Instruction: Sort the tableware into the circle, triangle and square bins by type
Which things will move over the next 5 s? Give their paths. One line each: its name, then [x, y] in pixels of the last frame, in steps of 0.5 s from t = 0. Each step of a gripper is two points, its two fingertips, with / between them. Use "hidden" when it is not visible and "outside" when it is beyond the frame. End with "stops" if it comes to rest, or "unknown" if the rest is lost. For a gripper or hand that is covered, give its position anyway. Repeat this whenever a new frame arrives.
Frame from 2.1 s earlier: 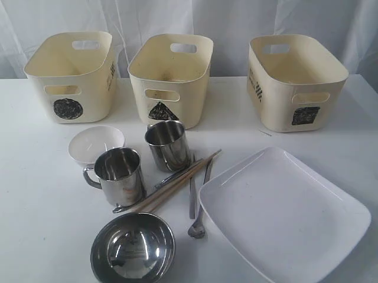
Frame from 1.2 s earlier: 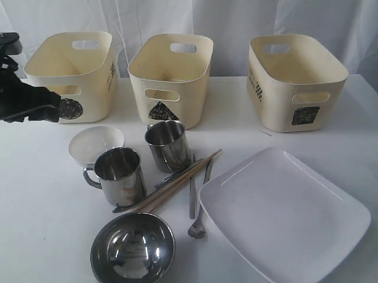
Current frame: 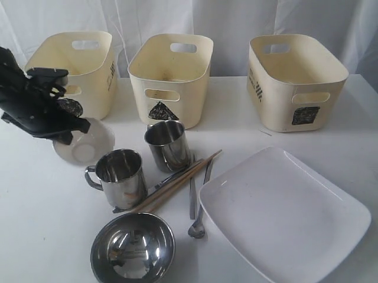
small white bowl: [83, 141] [52, 57] [55, 45] [65, 70] [68, 79] [71, 87] [71, 87] hidden [71, 87] stops
steel mug: [119, 179] [119, 179] [119, 179] [119, 179] [119, 179] [119, 179] [119, 179] [119, 179] [110, 144] [85, 62] [60, 34]
robot's left gripper: [67, 136]/[73, 136] [30, 26]/[37, 27] [41, 47]/[47, 47] [34, 34]/[55, 32] [39, 47]/[63, 46] [68, 112]/[93, 117] [94, 137]/[116, 143] [107, 143]/[127, 149] [115, 163]/[122, 165] [56, 19]/[62, 21] [49, 19]/[54, 20]

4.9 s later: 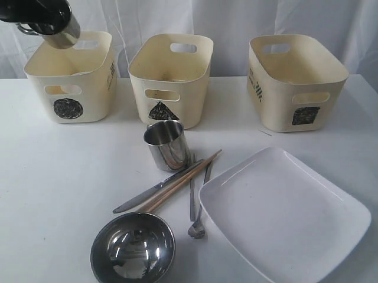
steel mug: [56, 26] [76, 66] [81, 76] [81, 78] [81, 78] [81, 78] [81, 78] [81, 78] [81, 78] [81, 78] hidden
steel bowl: [133, 249] [133, 249] [133, 249] [133, 249] [128, 249] [120, 249] [73, 116] [42, 24] [52, 44] [62, 63] [66, 71]
robot's left gripper: [40, 7]/[46, 8] [51, 31]/[71, 35] [42, 41]/[59, 42] [82, 179]/[108, 190] [101, 212]/[128, 228] [112, 235]/[118, 239] [27, 29]/[36, 33] [35, 25]/[42, 25] [26, 23]/[48, 23] [5, 8]/[31, 9] [119, 98]/[145, 99]

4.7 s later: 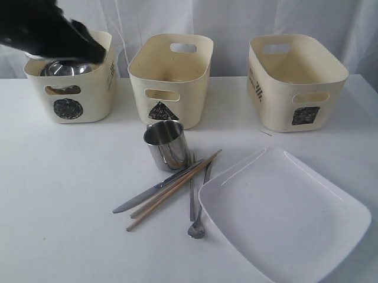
steel mug: [168, 146] [168, 146] [168, 146] [151, 129] [124, 101] [60, 40] [54, 42] [56, 58] [52, 62] [49, 63] [49, 63]
robot's left gripper: [87, 50]/[114, 55] [126, 107]/[151, 105] [133, 129]/[157, 123] [154, 135]/[171, 130] [126, 104]/[133, 105] outside [38, 34]/[45, 34] [38, 51]/[56, 50] [22, 16]/[42, 14] [29, 35]/[50, 35] outside

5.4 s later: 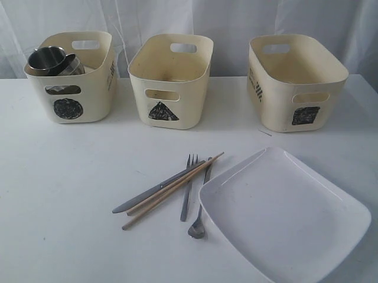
wooden chopstick: [173, 190] [173, 190] [173, 190] [173, 190] [173, 190] [173, 190] [173, 190] [173, 190] [172, 191] [167, 195] [164, 199]
robot's right gripper: outside outside outside outside outside [364, 182]/[372, 180] [218, 145]/[236, 120] [170, 208]/[173, 179] [164, 217]/[166, 190] [163, 205]/[164, 204] [150, 183]/[150, 182]

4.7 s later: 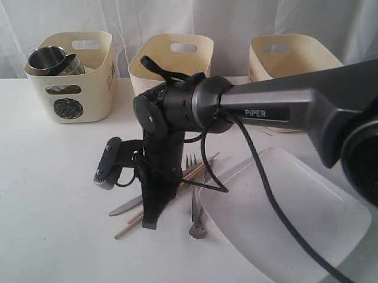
wooden chopstick: [164, 199] [164, 199] [164, 199] [164, 199] [152, 200] [148, 183] [173, 94] [197, 39] [187, 32] [192, 55] [194, 73]
wooden chopstick: [174, 188] [174, 188] [174, 188] [174, 188] [158, 183] [149, 161] [168, 74] [194, 20] [185, 14] [174, 51] [167, 78]
robot's right gripper: [156, 204]/[157, 203] [151, 174]/[152, 174] [157, 178]/[191, 186] [152, 194]/[175, 204] [161, 200]/[169, 204] [133, 167]/[142, 167] [171, 80]/[180, 80] [189, 28]/[197, 30] [179, 18]/[186, 19] [174, 23]/[189, 26] [209, 70]/[219, 65]

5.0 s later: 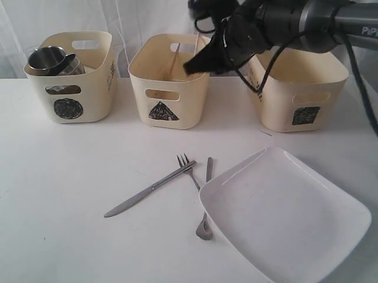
steel table knife: [151, 189] [151, 189] [151, 189] [151, 189] [151, 189] [151, 189] [151, 189] [149, 181] [142, 143] [135, 104] [183, 50]
steel fork: [197, 185] [197, 185] [197, 185] [197, 185] [197, 185] [197, 185] [197, 185] [198, 186] [200, 193] [203, 199] [203, 199]
robot's right gripper: [209, 70]/[219, 65] [166, 174]/[169, 163] [148, 172]/[152, 161] [161, 166]/[162, 155] [174, 186]/[166, 170] [174, 188]/[164, 167] [174, 193]/[165, 172] [165, 202]/[161, 185] [121, 225]/[123, 220] [140, 113]/[146, 111] [204, 38]/[210, 38]

